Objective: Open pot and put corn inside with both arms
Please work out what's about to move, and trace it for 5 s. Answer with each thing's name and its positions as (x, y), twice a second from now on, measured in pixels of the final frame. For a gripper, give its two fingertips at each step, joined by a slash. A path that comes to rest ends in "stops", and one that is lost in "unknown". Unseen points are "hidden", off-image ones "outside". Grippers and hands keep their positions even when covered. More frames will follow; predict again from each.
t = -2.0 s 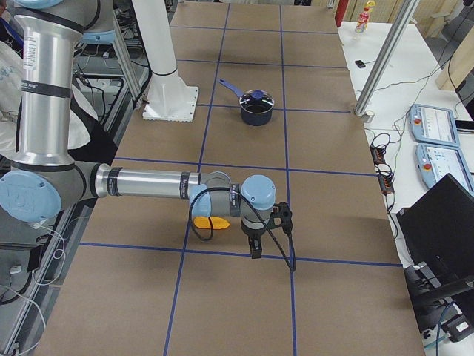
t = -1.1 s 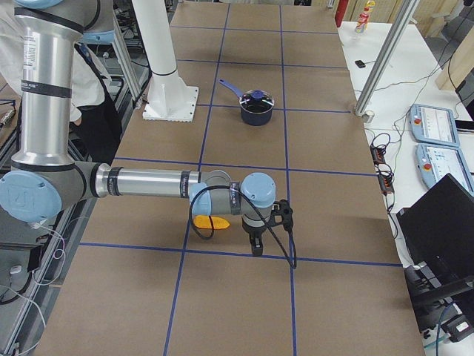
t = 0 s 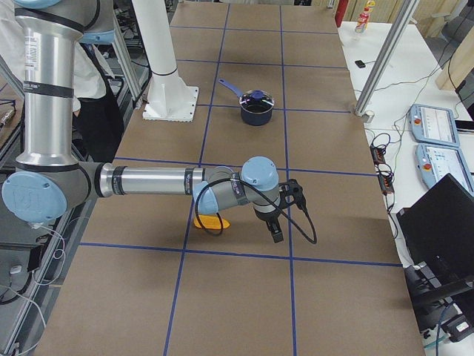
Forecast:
glass lid with blue knob: (257, 99) (257, 99) (257, 99) (257, 99) (257, 99) (257, 99) (257, 99) (257, 99) (256, 96) (255, 85) (254, 64)
robot's left gripper: outside outside/(283, 5) (286, 26)/(283, 32) (269, 56)/(269, 64) (258, 77)/(258, 87) (254, 88)/(254, 99) (254, 92)/(255, 103) (255, 93)/(256, 103) (256, 93)/(256, 101) (254, 77)/(253, 85) (256, 53)/(252, 59)
robot's right gripper: (267, 213)/(277, 237) (275, 205)/(283, 229) stops

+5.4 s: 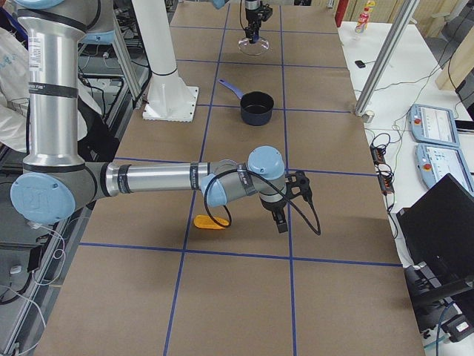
glass lid with blue knob: (253, 45) (255, 49) (257, 53) (259, 56) stops
yellow corn cob: (211, 222) (211, 222) (211, 222) (211, 222) (211, 222) (211, 222) (211, 222) (211, 222) (211, 222) (211, 222) (222, 210)
robot's left gripper: (255, 41)/(250, 46) (255, 45)/(250, 50) (257, 52)/(252, 56) (260, 50)/(256, 54) (262, 49)/(256, 54) (271, 33)/(265, 39) (279, 0)/(274, 7) outside stops
robot's right gripper: (274, 204)/(282, 228) (274, 203)/(282, 227) (274, 203)/(282, 226) (274, 202)/(282, 226) (274, 202)/(282, 225) (275, 194)/(282, 218) (269, 177)/(272, 199) (248, 183)/(249, 204) (224, 202)/(223, 222) (219, 211)/(217, 230) (218, 217)/(217, 226)

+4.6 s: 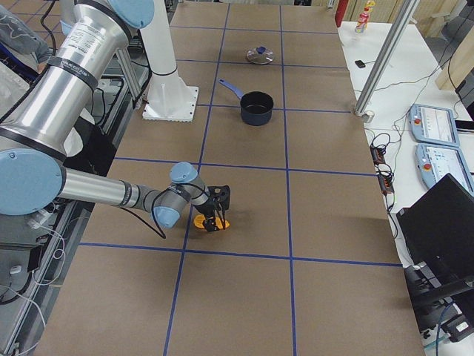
yellow corn cob: (211, 222) (225, 206) (239, 190) (253, 173) (255, 151) (256, 129) (258, 108) stops
robot's left gripper: outside outside outside outside outside outside outside outside outside outside outside/(262, 0)
robot's right gripper: (219, 212)/(217, 230) (218, 215)/(218, 224) (239, 192)/(238, 200) (272, 148)/(271, 156) (278, 110)/(276, 117) (266, 94)/(264, 100) (265, 97)/(261, 105) (274, 95)/(269, 106) (292, 116)/(293, 128) (300, 152)/(307, 168) (277, 203)/(283, 226)

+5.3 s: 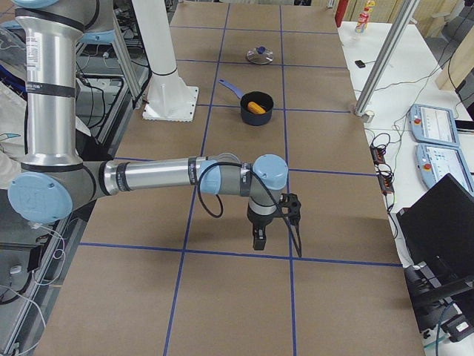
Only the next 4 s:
robot's right gripper: (256, 220)/(257, 246) (244, 230)/(244, 257) stops

